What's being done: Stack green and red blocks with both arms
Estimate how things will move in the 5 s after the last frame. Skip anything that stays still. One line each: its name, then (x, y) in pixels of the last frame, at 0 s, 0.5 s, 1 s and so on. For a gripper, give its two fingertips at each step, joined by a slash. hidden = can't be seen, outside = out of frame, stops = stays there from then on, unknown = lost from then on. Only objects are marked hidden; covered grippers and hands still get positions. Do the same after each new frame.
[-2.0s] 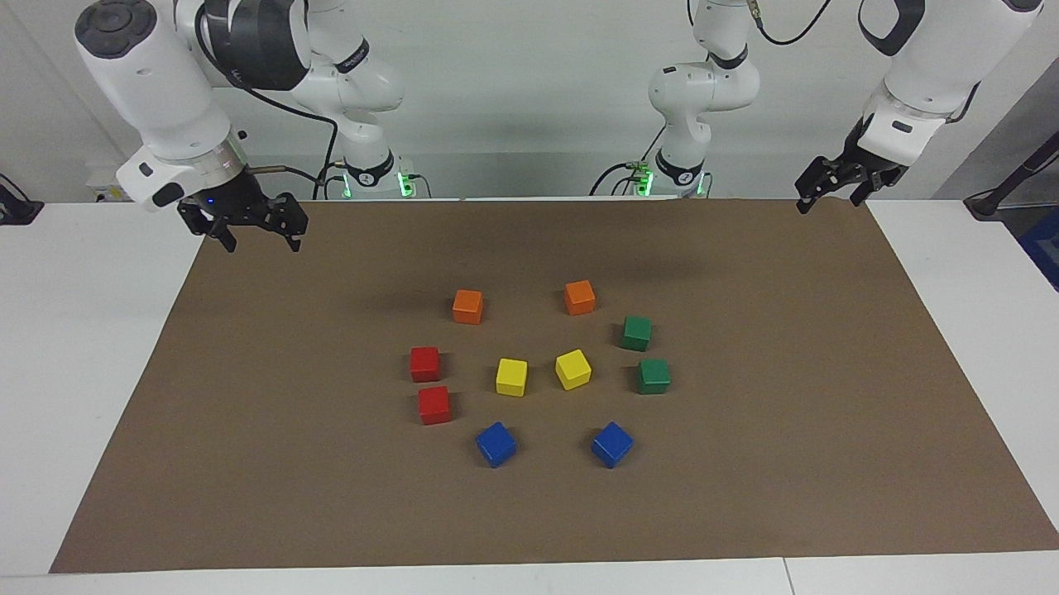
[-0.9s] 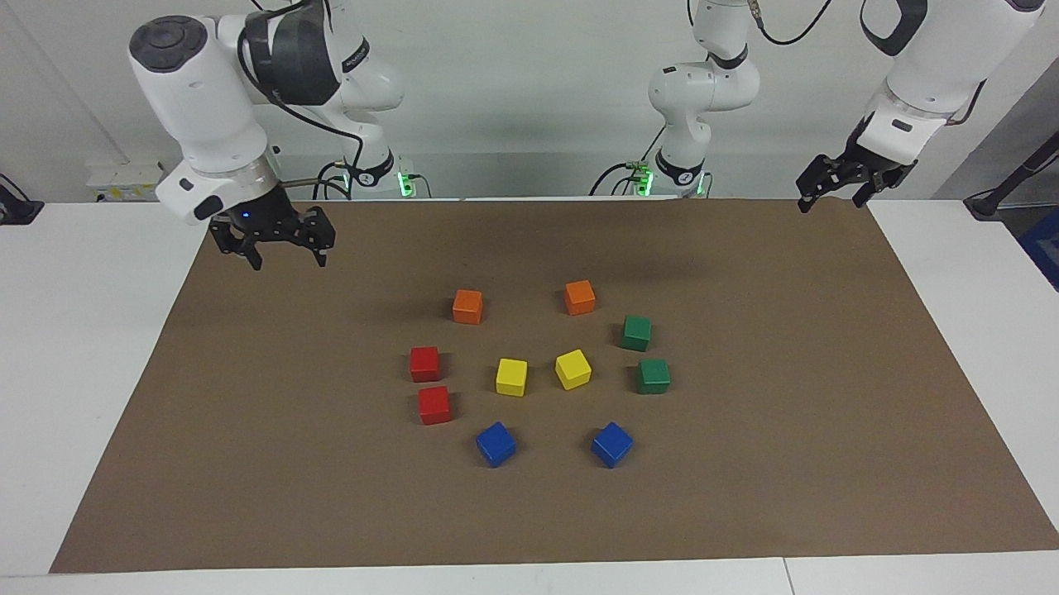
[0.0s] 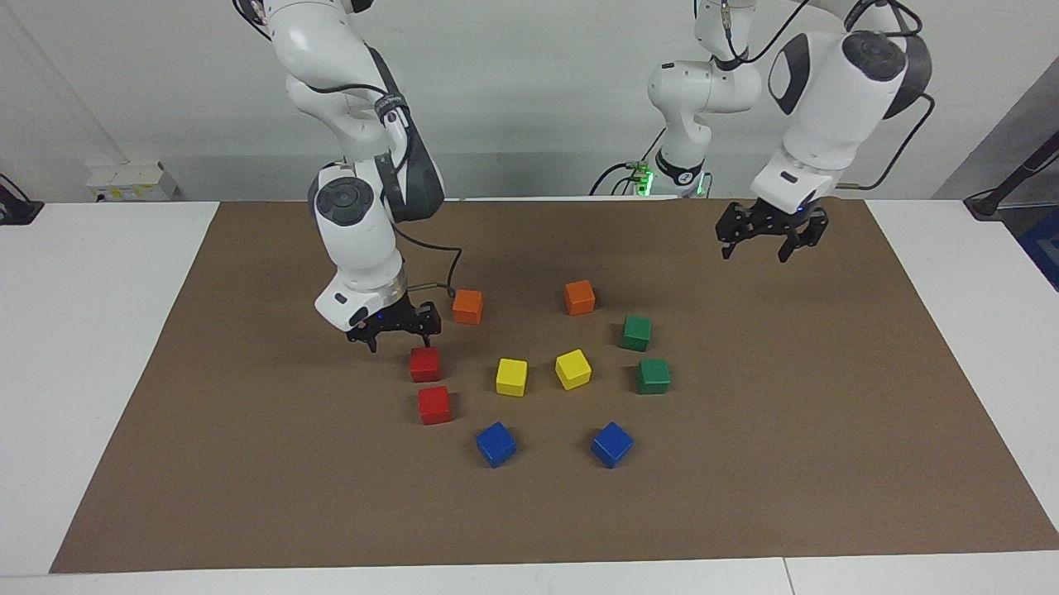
red block: (425, 364) (425, 364) (425, 364) (419, 364) (265, 367) (262, 368) (285, 374) (289, 375) stops
green block: (635, 334) (635, 334) (635, 334) (635, 334) (635, 334) (636, 334) (659, 326) (719, 303) (809, 297) (806, 305) (803, 311)
robot's left gripper: (731, 253)/(783, 256) (642, 304)/(688, 314) (628, 319)/(672, 331) (616, 328)/(659, 340) (616, 328)/(657, 340) (622, 331)/(649, 339) (637, 330)/(662, 336) (743, 290)/(770, 291) (802, 295)/(826, 293) (792, 307)/(815, 305) (789, 316)/(811, 314)
robot's right gripper: (374, 348)/(424, 344) (387, 357)/(434, 354) (404, 365)/(446, 363) (409, 365)/(436, 364) (259, 367)/(290, 363) (248, 367)/(278, 364) (270, 376)/(299, 373) (275, 377)/(303, 373) (267, 376)/(312, 370) (252, 351)/(307, 347) (354, 373)/(408, 370)

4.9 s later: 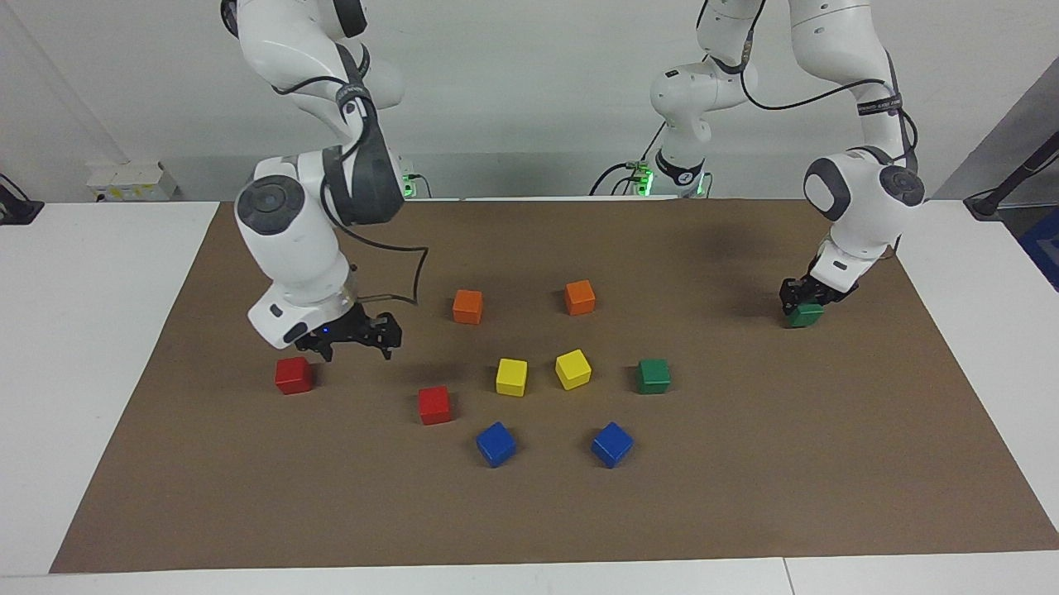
red block: (434, 405) (434, 405) (434, 405) (434, 405) (432, 405) (319, 375) (272, 365) (280, 366) stops
green block: (654, 377) (654, 377) (654, 377) (654, 377) (654, 377) (654, 377) (653, 377) (660, 373) (708, 349) (813, 313) (839, 307)
robot's left gripper: (789, 314)/(812, 313) (791, 315)/(815, 315) (803, 300)/(848, 303) (722, 317)/(771, 317) (650, 354)/(697, 356) (632, 369)/(677, 371) (627, 373)/(669, 375) (636, 372)/(662, 373) (701, 341)/(729, 339) (820, 301)/(847, 301) (825, 304)/(850, 305)
robot's right gripper: (346, 363)/(399, 361) (375, 395)/(427, 390) (404, 405)/(454, 399) (413, 414)/(460, 410) (407, 406)/(435, 404) (278, 374)/(310, 369) (254, 371)/(284, 367) (271, 373)/(301, 369) stops

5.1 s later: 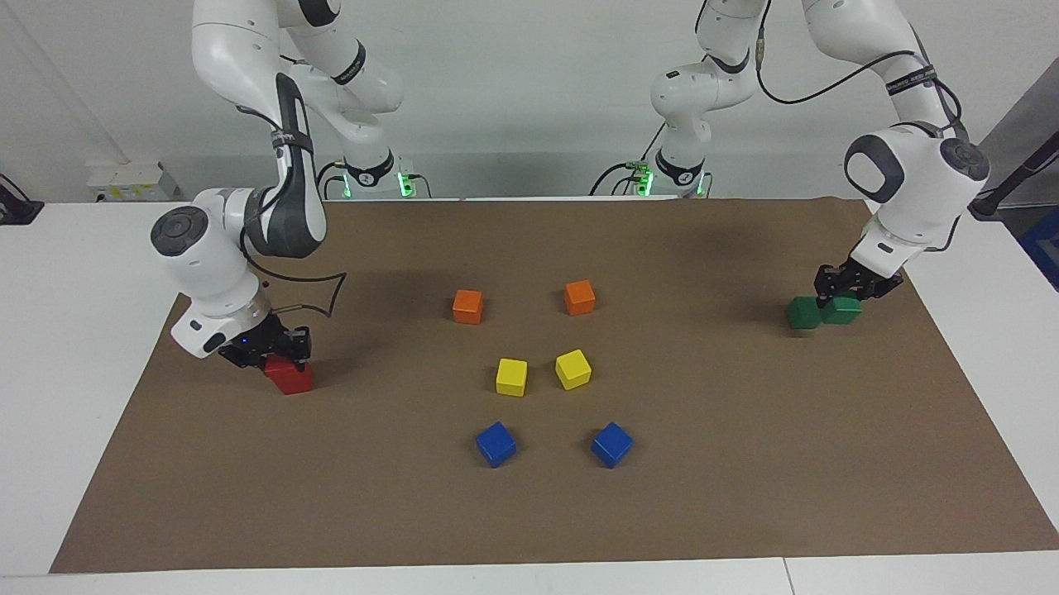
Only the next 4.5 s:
green block: (841, 307) (826, 309) (821, 306) stops
robot's left gripper: (820, 307)/(845, 308) (813, 308)/(838, 310) (804, 303)/(829, 305) (803, 300)/(828, 304) (801, 294)/(842, 301) (808, 287)/(853, 295) (840, 250)/(892, 253) (837, 230)/(889, 229) (833, 228)/(886, 228) (806, 227)/(860, 229)
robot's right gripper: (271, 372)/(300, 368) (257, 370)/(307, 364) (252, 330)/(308, 325) (228, 233)/(291, 229) stops

